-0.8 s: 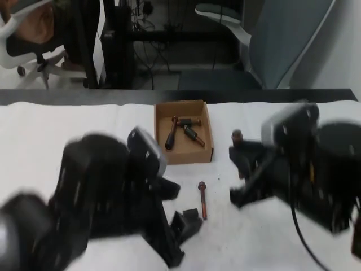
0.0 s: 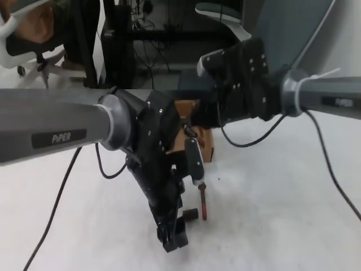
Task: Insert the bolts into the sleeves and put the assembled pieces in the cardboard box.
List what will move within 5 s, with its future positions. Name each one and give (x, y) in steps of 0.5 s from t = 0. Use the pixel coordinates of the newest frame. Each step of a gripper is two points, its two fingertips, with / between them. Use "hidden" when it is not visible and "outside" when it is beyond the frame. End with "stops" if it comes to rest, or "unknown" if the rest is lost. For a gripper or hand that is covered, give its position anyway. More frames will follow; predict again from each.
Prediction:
copper bolt with black sleeve: (196, 116) hidden hidden hidden (188, 144) (188, 144) (188, 144) hidden hidden hidden hidden
copper bolt: (203, 200) (203, 200) (203, 200) (204, 200) (204, 199) (198, 175) (187, 136) (176, 130) (167, 138) (163, 152) (162, 150)
black sleeve: (191, 215) (191, 215) (187, 209) (169, 182) (151, 155) (147, 159) (154, 182) (161, 184) (164, 180) (163, 174) (162, 155)
left gripper: (182, 221)/(180, 202) (188, 221)/(186, 206) (189, 216)/(188, 204) (172, 191)/(169, 178) (154, 166)/(151, 151) (152, 170)/(148, 155) (161, 192)/(155, 179) (169, 194)/(161, 182) (173, 190)/(164, 179) (171, 182)/(162, 171) (169, 159)/(162, 147)
right gripper: (191, 120)/(196, 108) (193, 113)/(202, 95) (196, 114)/(207, 94) (197, 149)/(207, 136) (199, 183)/(207, 179) (193, 170)/(201, 166) (181, 125)/(190, 117) (168, 113)/(178, 103) (158, 118)/(170, 106) (153, 133)/(167, 121) (174, 154)/(193, 138)

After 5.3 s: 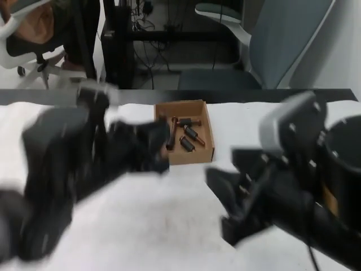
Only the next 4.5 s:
copper bolt with black sleeve: (188, 144) (185, 146) (182, 149) stops
copper bolt: (163, 137) hidden hidden (175, 134) stops
black sleeve: (163, 135) hidden hidden (176, 137) stops
left gripper: (166, 139)/(164, 124) (178, 128)/(176, 110) (188, 120)/(187, 100) outside outside outside (45, 180)/(39, 172) (48, 203)/(43, 194) (51, 225)/(46, 217) (52, 239)/(47, 230)
right gripper: (208, 172)/(234, 153) (231, 188)/(254, 169) (249, 200)/(270, 181) outside outside outside (352, 236)/(356, 228) (353, 233)/(357, 224) (353, 230)/(358, 221) (354, 229)/(358, 220)

